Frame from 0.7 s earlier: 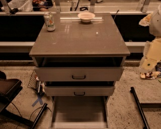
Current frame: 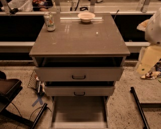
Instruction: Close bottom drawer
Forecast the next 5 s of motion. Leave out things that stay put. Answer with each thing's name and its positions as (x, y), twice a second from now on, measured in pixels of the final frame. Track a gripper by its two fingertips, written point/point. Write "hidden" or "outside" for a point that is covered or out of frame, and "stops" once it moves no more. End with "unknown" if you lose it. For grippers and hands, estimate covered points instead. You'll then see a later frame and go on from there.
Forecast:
robot gripper with yellow fingers: (138, 28)/(137, 75) (134, 45)/(133, 90) (130, 63)/(129, 105) (127, 75)/(127, 114) (124, 77)/(124, 117) (117, 95)/(118, 126) outside outside outside outside outside

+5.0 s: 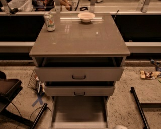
grey drawer with black handle: (79, 115) (79, 114) (79, 114) (79, 113) (79, 111) (79, 110) (79, 109) (79, 107) (79, 104) (79, 101) (79, 101)
robot gripper with yellow fingers: outside outside outside outside (91, 126)/(91, 128) (86, 121)/(86, 124) (86, 120)/(86, 123) (85, 117)/(85, 120) (85, 111)/(85, 114) (85, 107)/(85, 110) (85, 106)/(85, 108)

